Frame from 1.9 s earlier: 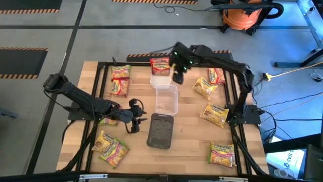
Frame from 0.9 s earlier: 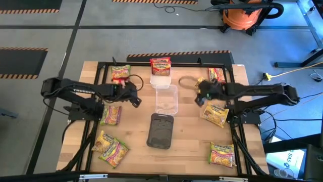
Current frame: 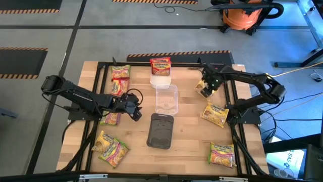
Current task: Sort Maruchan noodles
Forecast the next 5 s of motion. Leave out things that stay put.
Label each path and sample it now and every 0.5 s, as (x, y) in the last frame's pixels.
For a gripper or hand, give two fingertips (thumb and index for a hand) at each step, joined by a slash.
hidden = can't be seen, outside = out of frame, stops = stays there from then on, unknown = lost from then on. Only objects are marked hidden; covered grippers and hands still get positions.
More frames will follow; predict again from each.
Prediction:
red noodle packet: hidden (217, 76) (217, 76) (217, 76) (216, 76) (210, 76) (199, 81) (191, 83) (189, 84) (189, 93) (190, 106)
yellow noodle packet: (206, 88) (210, 97) stops
robot's left gripper: (140, 104)/(142, 108) (140, 104)/(143, 107) (141, 104)/(144, 107) (141, 103)/(144, 107) (141, 103)/(144, 107) (141, 103)/(144, 107) (142, 103)/(144, 107) (142, 104)/(144, 108) (143, 104)/(145, 107) (143, 106)/(145, 110) (143, 115)/(145, 119)
robot's right gripper: (206, 94)/(210, 90) (209, 100)/(213, 96) (209, 76)/(215, 73) (215, 74)/(215, 74) (212, 75)/(212, 75) (205, 75)/(205, 75) (192, 80)/(192, 80) (188, 89)/(188, 89) (194, 77)/(194, 77) (190, 87)/(190, 87) (190, 101)/(190, 101)

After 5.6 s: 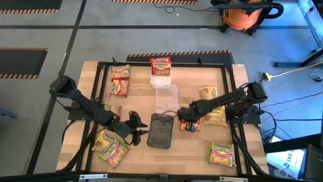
red noodle packet: (190, 123) (191, 134) (192, 146) (192, 157) (192, 158) (192, 157) (191, 157) (191, 156) (189, 158) (188, 160) (187, 161)
dark grey plastic container: (160, 131) (160, 131) (160, 131) (160, 131) (159, 130) (156, 131) (153, 132) (150, 133) stops
robot's left gripper: (148, 128)/(149, 132) (160, 150)/(161, 156) (177, 170)/(177, 177) (183, 164)/(183, 170) (183, 162)/(183, 168) (181, 158)/(182, 164) (181, 161)/(182, 166) (183, 157)/(184, 162) (182, 158)/(182, 164) (181, 161)/(181, 168) (185, 156)/(186, 164)
robot's right gripper: (191, 121)/(191, 121) (192, 141)/(192, 141) (196, 160)/(196, 160) (201, 158)/(203, 153) (199, 159)/(204, 151) (196, 162)/(200, 154) (189, 161)/(192, 152) (187, 161)/(190, 152) (190, 159)/(191, 156) (190, 164)/(190, 160) (190, 164)/(190, 160)

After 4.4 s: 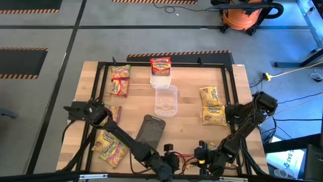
red noodle packet: (188, 160) (188, 161) (187, 161) (187, 161) (186, 160) (186, 161) (187, 161) (189, 162) (187, 155) (179, 138) (175, 126)
robot's left gripper: (180, 162)/(180, 168) (185, 157)/(185, 165) (187, 155)/(187, 163) (188, 156)/(188, 164) (186, 158)/(186, 168) (184, 160)/(184, 167) (183, 164)/(183, 167) (183, 163)/(182, 166) (178, 153)/(178, 156) (175, 139)/(175, 142) (172, 125)/(172, 128)
robot's right gripper: (191, 163)/(191, 160) (190, 164)/(190, 161) (190, 164)/(190, 161) (190, 166)/(190, 162) (188, 167)/(188, 163) (184, 166)/(184, 162) (194, 173)/(194, 169) (200, 172)/(198, 162) (199, 160)/(199, 149) (189, 146)/(189, 135) (177, 131)/(179, 121)

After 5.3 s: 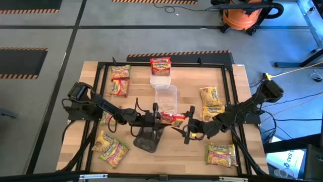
red noodle packet: (173, 119) (171, 119) (170, 118) (169, 116) (171, 114) (172, 114) (175, 115) (177, 116) (175, 113) (172, 113) (170, 97)
robot's left gripper: (172, 121)/(172, 124) (172, 120)/(172, 123) (168, 115)/(168, 121) (157, 106)/(157, 115) (166, 105)/(166, 113) (168, 111)/(169, 118) (168, 113)/(168, 117) (172, 115)/(173, 119) (174, 113)/(174, 117) (171, 110)/(172, 118) (158, 111)/(158, 119)
robot's right gripper: (171, 128)/(173, 117) (170, 123)/(171, 119) (172, 121)/(172, 119) (175, 121)/(175, 119) (175, 119)/(175, 118) (175, 119)/(175, 118) (181, 123)/(180, 118) (183, 117)/(183, 106) (174, 118)/(174, 108) (174, 115)/(174, 112) (173, 99)/(174, 96)

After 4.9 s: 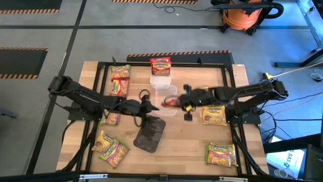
red noodle packet: (172, 103) (164, 71) (163, 68) (163, 70) (163, 71) stops
human hand: outside outside (182, 175)/(178, 169) (180, 172)/(176, 166) (179, 170)/(175, 163) (178, 169)/(175, 161) outside outside outside outside outside
robot's left gripper: (160, 111)/(160, 118) (155, 111)/(155, 118) (154, 113)/(154, 121) (154, 113)/(154, 120) (154, 113)/(154, 120) (154, 113)/(154, 121) (154, 116)/(153, 124) (153, 112)/(154, 119) (129, 93)/(135, 97) (124, 87)/(130, 89) (124, 86)/(129, 88)
robot's right gripper: (174, 105)/(174, 102) (168, 77)/(168, 74) (161, 68)/(161, 66) (161, 74)/(161, 72) (162, 74)/(162, 69) (159, 70)/(161, 63) (176, 95)/(176, 88) (183, 123)/(183, 116) (182, 137)/(181, 129) (178, 139)/(178, 132) (177, 137)/(178, 129)

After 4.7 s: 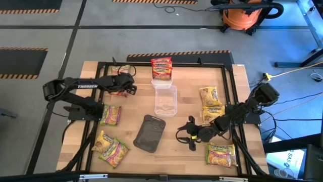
red noodle packet: (120, 87) (122, 88) (124, 89) (127, 92) (137, 104) (137, 113) (137, 118) (143, 122) (148, 127) (151, 130) (158, 131)
robot's left gripper: (125, 85)/(131, 87) (123, 86)/(128, 89) (125, 88)/(126, 88) (132, 97)/(132, 97) (138, 107)/(138, 107) (137, 116)/(137, 116) (137, 119)/(137, 119) (145, 125)/(145, 125) (149, 127)/(149, 127) (150, 128)/(150, 128) (147, 123)/(147, 129)
robot's right gripper: (177, 138)/(178, 130) (177, 136)/(178, 128) (177, 135)/(178, 128) (177, 137)/(178, 129) (176, 136)/(177, 128) (175, 136)/(176, 125) (175, 135)/(176, 124) (169, 130)/(171, 118) (156, 131)/(155, 119) (152, 130)/(151, 125) (161, 133)/(161, 130)

